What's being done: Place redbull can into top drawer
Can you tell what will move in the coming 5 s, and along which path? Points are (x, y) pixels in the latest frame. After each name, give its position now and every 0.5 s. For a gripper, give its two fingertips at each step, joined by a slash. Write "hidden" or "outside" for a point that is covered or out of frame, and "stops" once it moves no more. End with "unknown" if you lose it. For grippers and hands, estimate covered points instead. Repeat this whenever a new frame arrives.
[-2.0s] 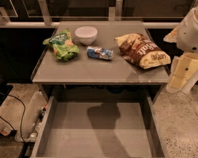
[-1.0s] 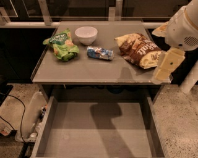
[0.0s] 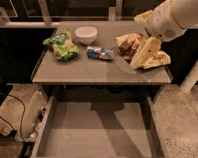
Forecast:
robot gripper: (133, 66)/(135, 19) (124, 66)/(125, 23) (117, 67)/(118, 27) (111, 68)/(113, 32) (108, 68)/(109, 35) (105, 68)/(106, 37) (102, 68)/(103, 38) (100, 69)/(101, 42) (99, 69)/(100, 45) (98, 64)/(99, 50) (99, 62)/(99, 50)

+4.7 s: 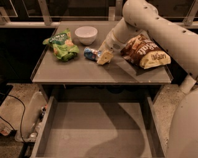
blue and silver Red Bull can: (97, 55) (97, 54) (97, 55) (98, 59) (101, 63) (108, 69) (120, 79) (127, 91) (121, 98) (114, 106) (111, 113)
robot gripper: (98, 63)/(99, 50) (99, 61)/(99, 49) (98, 62)/(99, 50) (99, 66)/(100, 53) (103, 71)/(104, 56) (110, 78)/(111, 61) (121, 89)/(123, 72) (127, 102)/(130, 84) (122, 108)/(124, 91) (115, 116)/(118, 100) (112, 121)/(115, 107)

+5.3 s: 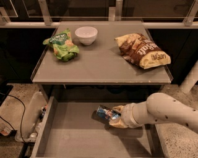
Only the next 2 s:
blue and silver Red Bull can: (109, 114) (108, 116) (107, 117) (108, 122) (110, 126)
robot gripper: (110, 123)/(113, 109) (109, 125)/(112, 110) (109, 126)/(111, 111) (109, 133)/(112, 111) (111, 142)/(115, 103)

